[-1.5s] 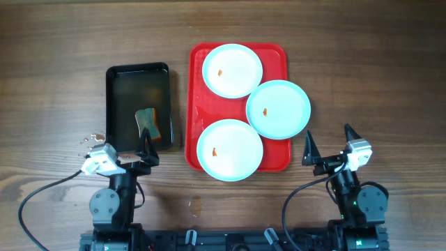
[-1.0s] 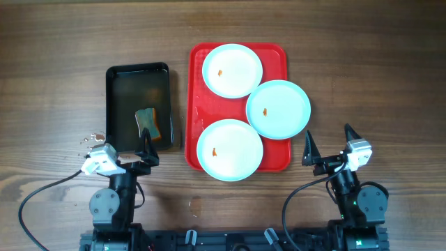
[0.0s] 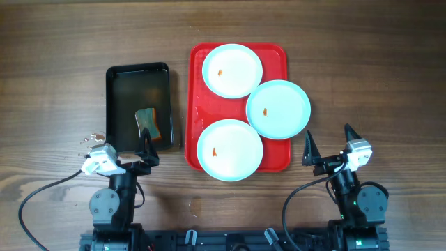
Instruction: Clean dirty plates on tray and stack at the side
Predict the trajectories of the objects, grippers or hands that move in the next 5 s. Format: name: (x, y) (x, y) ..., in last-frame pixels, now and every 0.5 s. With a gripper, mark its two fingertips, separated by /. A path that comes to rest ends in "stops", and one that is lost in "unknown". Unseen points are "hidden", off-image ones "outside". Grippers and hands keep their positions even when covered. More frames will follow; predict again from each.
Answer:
light blue plate: (230, 150) (230, 150) (230, 150) (230, 150) (230, 150) (230, 150) (233, 151) (228, 138) stops
robot's left gripper: (113, 136)/(145, 130) (115, 135)/(147, 130) (142, 131)/(172, 140) (135, 128)/(167, 128) (139, 124)/(170, 116) (136, 127)/(169, 119) (124, 131)/(159, 123) (123, 131)/(154, 123) (130, 129)/(149, 121) (149, 124)/(149, 124) (137, 105)/(142, 104)
robot's right gripper: (308, 132)/(344, 125) (308, 132)/(344, 125) (299, 136)/(330, 127) (300, 124)/(330, 113) (282, 113)/(303, 118) (257, 150)/(273, 151) (261, 145)/(264, 145) (257, 134)/(258, 134) stops

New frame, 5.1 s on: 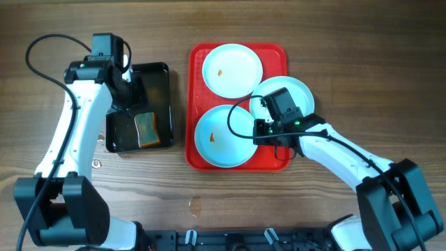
light blue plate: (226, 136) (226, 136) (226, 136) (226, 136) (226, 136) (225, 135) (225, 133) (220, 132) (218, 132) (221, 132) (226, 131)
green and orange sponge: (147, 130) (147, 127) (146, 124) (146, 118) (152, 114) (185, 127) (218, 139) (221, 141) (220, 141) (216, 138) (200, 133)
robot's left gripper: (133, 105)/(144, 102) (149, 134)/(149, 134) (143, 112)/(143, 112) (150, 131)/(150, 131) (160, 104)/(160, 104) (222, 129)/(222, 128) (224, 138)/(224, 138) (217, 136)/(217, 136) (217, 136)/(217, 136) (216, 136)/(216, 136) (197, 131)/(197, 131)
robot's right gripper: (257, 134)/(258, 134) (257, 134)/(258, 134) (257, 134)/(258, 134) (257, 134)/(258, 134) (257, 134)/(258, 134) (257, 134)/(258, 134) (258, 135)/(258, 135) (256, 135)/(259, 135) (244, 131)/(251, 131) (251, 136)/(251, 136) (255, 140)/(255, 140)

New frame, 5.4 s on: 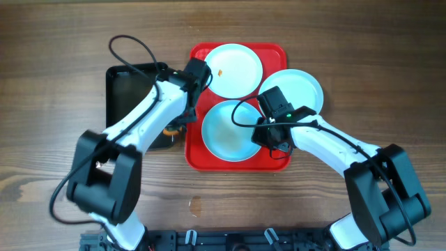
light blue plate: (233, 130) (230, 138) (229, 136) (231, 126) (234, 116) (235, 109) (237, 107) (229, 109) (233, 115) (237, 121) (245, 119)
pale mint plate: (291, 98) (304, 100) stops
green and orange sponge: (174, 127) (151, 108) (144, 125) (145, 126) stops
robot's left gripper: (170, 120)/(170, 120) (146, 102)/(146, 102) (142, 120)/(142, 120) (142, 122)/(149, 120) (128, 123)/(159, 115) stops
robot's right gripper: (263, 142)/(264, 142) (260, 139)/(260, 139) (260, 132)/(261, 132) (268, 112)/(268, 112) (264, 110)/(264, 110) (262, 106)/(262, 106) (261, 106)/(262, 106) (254, 106)/(254, 106) (255, 107)/(255, 107) (264, 112)/(264, 112) (277, 111)/(278, 111)

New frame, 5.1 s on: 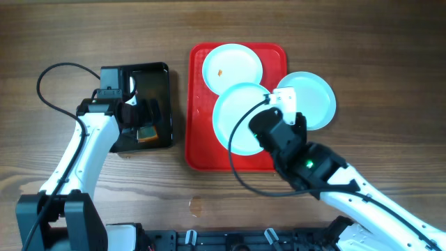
light blue plate: (246, 119) (310, 92) (358, 94) (369, 96) stops
pale mint plate: (305, 100) (305, 100) (305, 100) (303, 102) (300, 104) (296, 105) (281, 112) (261, 120) (241, 129) (236, 131) (236, 131)
robot's right gripper: (278, 112)/(279, 111) (341, 105)/(341, 105) (392, 120)/(392, 120) (380, 101)/(388, 115) (322, 105)/(339, 114) (324, 114)/(327, 116) (309, 124)/(309, 124) (268, 144)/(271, 145) (256, 126)/(271, 123) (257, 123)/(271, 119) (265, 128)/(267, 128)

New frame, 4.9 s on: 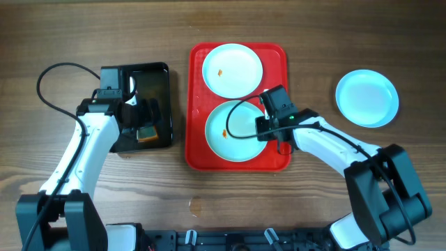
robot's left gripper: (127, 123)/(159, 115) (127, 123)/(159, 115) (127, 123)/(159, 115) (144, 136)/(162, 128) (142, 124)/(151, 121) (148, 127)/(148, 127) (142, 124)/(154, 122) (147, 131)/(148, 131) (151, 123)/(151, 123) (146, 118)/(146, 118) (150, 127)/(150, 127)
robot's right gripper: (263, 128)/(269, 128) (268, 133)/(268, 133) stops

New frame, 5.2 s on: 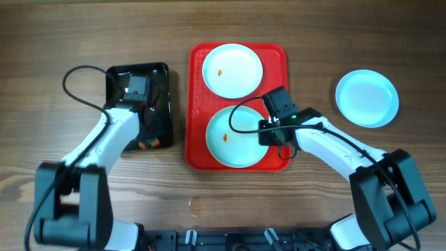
pale mint plate: (237, 137) (236, 138) (236, 137) (236, 136) (234, 136) (235, 136) (236, 136) (233, 138) (237, 132) (243, 124) (250, 116)
green and orange sponge: (148, 137) (189, 122) (219, 133) (228, 141) (218, 137) (205, 130) hidden (151, 128) stops
robot's left gripper: (148, 131)/(148, 131) (187, 116)/(187, 116) (233, 130)/(233, 130) (231, 137)/(232, 137) (208, 129)/(208, 129) (195, 120)/(195, 120) (157, 112)/(157, 112) (145, 118)/(145, 118) (133, 125)/(164, 115) stops
robot's right gripper: (268, 136)/(268, 136) (266, 136)/(266, 136) (266, 135)/(266, 136) (266, 137)/(266, 137) (264, 140)/(264, 141) (267, 143)/(268, 144) (267, 137)/(268, 138) (264, 134)/(264, 133) (258, 132)/(263, 131) (261, 135)/(261, 135) (277, 106)/(278, 106)

